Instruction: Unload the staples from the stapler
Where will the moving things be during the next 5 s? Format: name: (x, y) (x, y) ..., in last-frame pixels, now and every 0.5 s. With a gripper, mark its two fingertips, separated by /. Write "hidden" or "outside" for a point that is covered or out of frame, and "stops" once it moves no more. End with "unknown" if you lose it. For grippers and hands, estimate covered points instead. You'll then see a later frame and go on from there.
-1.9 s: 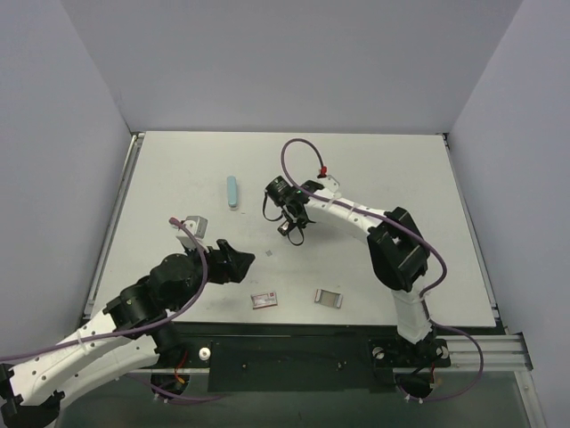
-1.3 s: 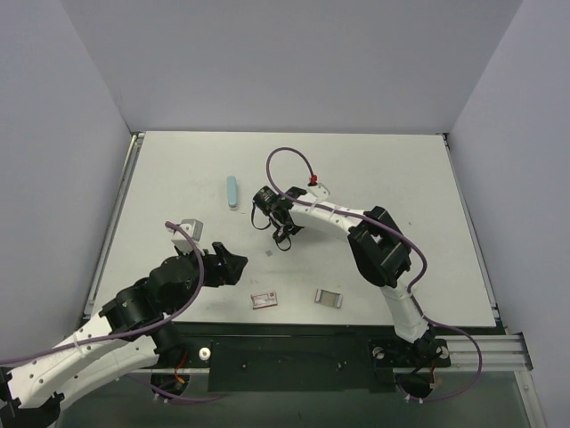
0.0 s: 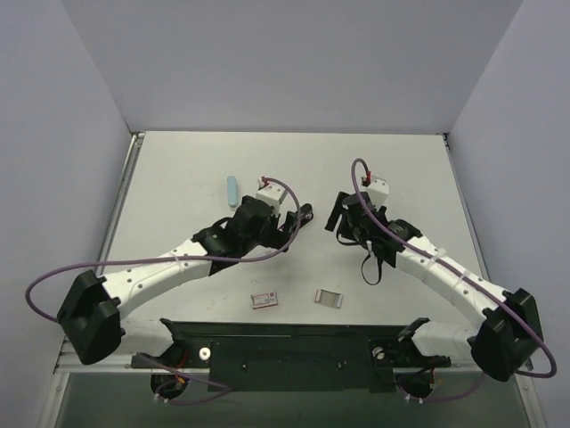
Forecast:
black stapler: (293, 224) (293, 224) (293, 224) (293, 224) (293, 224) (293, 224) (295, 228) (301, 237) (310, 274) (305, 295) (299, 304)
robot's left gripper: (262, 221)/(290, 233) (279, 208)/(301, 222) (289, 205)/(308, 221) (297, 200)/(312, 215) (298, 203)/(311, 216) (303, 207)/(309, 213) (305, 211)/(312, 218) (313, 215)/(320, 223) (322, 252)/(325, 261) (317, 275)/(316, 285) (311, 283)/(310, 294)
robot's right gripper: (330, 221)/(355, 228) (336, 245)/(359, 249) (338, 255)/(361, 257) (336, 260)/(358, 261) (333, 262)/(354, 263) (333, 265)/(354, 267) (335, 265)/(353, 266) (345, 255)/(362, 250) (341, 259)/(354, 248) (325, 279)/(333, 263) (313, 298)/(317, 282)

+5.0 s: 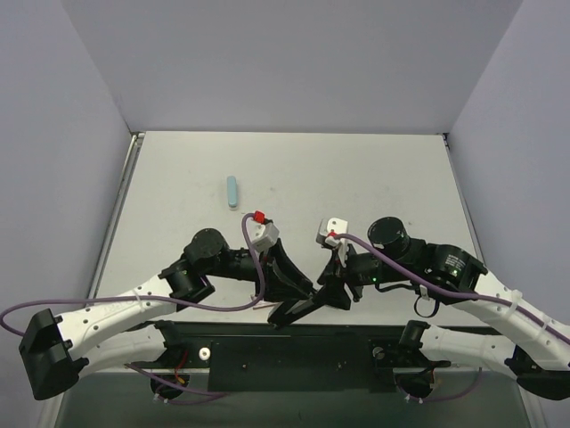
black stapler: (298, 305) (297, 305) (297, 307) (297, 307) (299, 305) (302, 295) (305, 282) (305, 272) (305, 264) (309, 254) (309, 245)
robot's left gripper: (311, 283)/(309, 294) (309, 285)/(308, 296) (309, 286)/(308, 297) (305, 281)/(304, 293) (308, 280)/(307, 292) (311, 267)/(312, 278) (313, 254)/(317, 264) (314, 245)/(319, 253) (312, 234)/(319, 241) (314, 220)/(322, 227) (314, 200)/(323, 206)
robot's right gripper: (313, 299)/(317, 282) (308, 299)/(309, 292) (310, 301)/(310, 294) (320, 309)/(321, 303) (321, 307)/(322, 300) (330, 291)/(336, 277) (326, 264)/(328, 262) (315, 250)/(318, 248) (319, 248)/(321, 247) (320, 243)/(323, 243) (317, 249)/(320, 248)

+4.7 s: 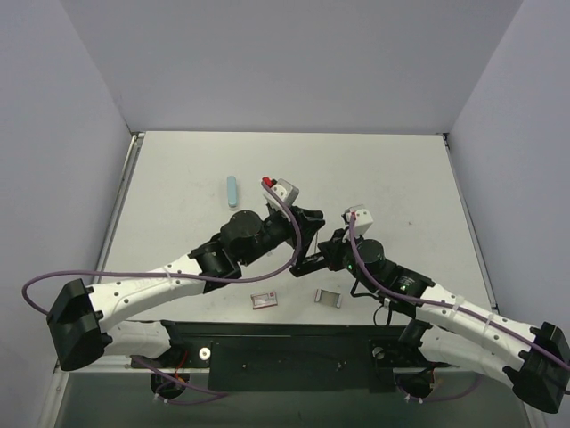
black stapler: (311, 250) (308, 240) (304, 237) (303, 229) (301, 220) (300, 221) (299, 222) (298, 224) (297, 230) (296, 237) (294, 244)
robot's left gripper: (314, 212)/(323, 218) (311, 188)/(321, 194) (312, 186)/(322, 191) (312, 176)/(321, 180) (319, 166)/(328, 169) (314, 165)/(323, 169) (307, 168)/(315, 172) (296, 173)/(304, 177) (286, 177)/(295, 181) (287, 188)/(296, 191) (284, 202)/(292, 205)
robot's right gripper: (318, 245)/(321, 244) (315, 253)/(317, 252) (308, 246)/(311, 245) (304, 237)/(306, 236) (297, 235)/(300, 234) (299, 231)/(301, 230) (309, 228)/(311, 227) (332, 231)/(334, 230) (323, 266)/(325, 265) (313, 269)/(315, 268) (322, 257)/(325, 257)

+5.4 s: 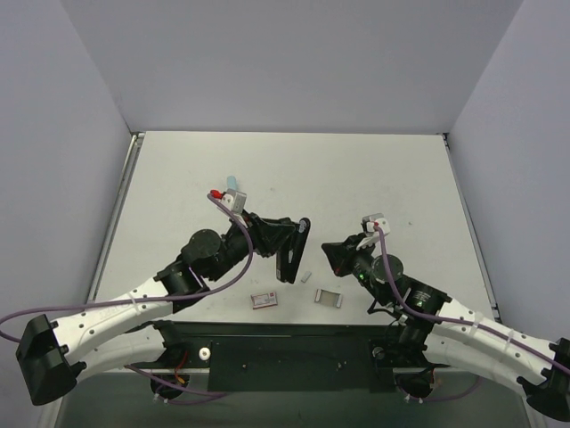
black stapler: (292, 251) (295, 265) (295, 285) (295, 292) (299, 290) (304, 287) (291, 244) (276, 199) (268, 187) (262, 188) (259, 188)
robot's left gripper: (285, 221)/(293, 224) (292, 233)/(298, 238) (299, 255)/(301, 264) (303, 265)/(304, 275) (312, 269)/(312, 279) (314, 262)/(316, 271) (292, 219)/(302, 224) (269, 173)/(279, 174) (260, 169)/(269, 169) (255, 169)/(264, 169) (247, 171)/(270, 170)
robot's right gripper: (323, 244)/(325, 244) (323, 252)/(325, 251) (323, 278)/(324, 275) (306, 291)/(307, 288) (302, 299)/(303, 296) (312, 291)/(313, 288) (328, 273)/(329, 271) (323, 269)/(325, 268) (319, 269)/(321, 268) (317, 273)/(320, 272) (316, 274)/(323, 270)

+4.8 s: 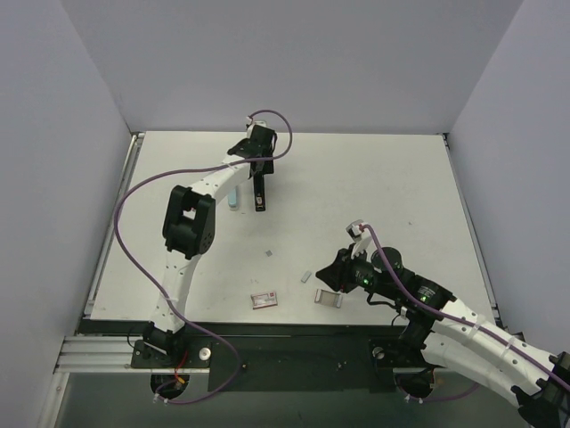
robot's left gripper: (249, 171)/(265, 170) (246, 168)/(270, 167) (259, 191)/(284, 195) (259, 229)/(284, 236) (249, 240)/(271, 249) (244, 249)/(265, 259) (245, 252)/(266, 262) (248, 253)/(269, 263) (246, 255)/(267, 265) stops
robot's right gripper: (316, 274)/(321, 271) (316, 274)/(325, 269) (318, 274)/(332, 269) (310, 276)/(327, 275) (300, 268)/(318, 273) (292, 270)/(310, 276) (295, 271)/(312, 277) (296, 271)/(311, 276) (292, 269)/(303, 271) (292, 270)/(301, 270) (291, 270)/(297, 270)

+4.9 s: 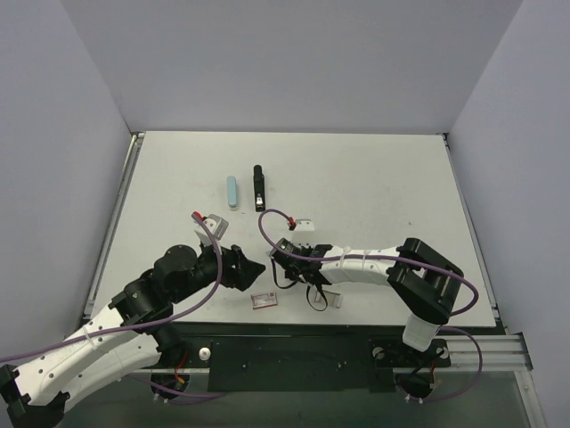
robot's right gripper: (291, 270)/(298, 270) (291, 270)/(296, 270) (304, 282)/(309, 282) (329, 288)/(334, 289) (332, 294)/(337, 295) (330, 294)/(335, 296) (329, 291)/(334, 292) (329, 291)/(334, 293) (327, 292)/(332, 294) (325, 292)/(333, 294) (319, 281)/(330, 284)

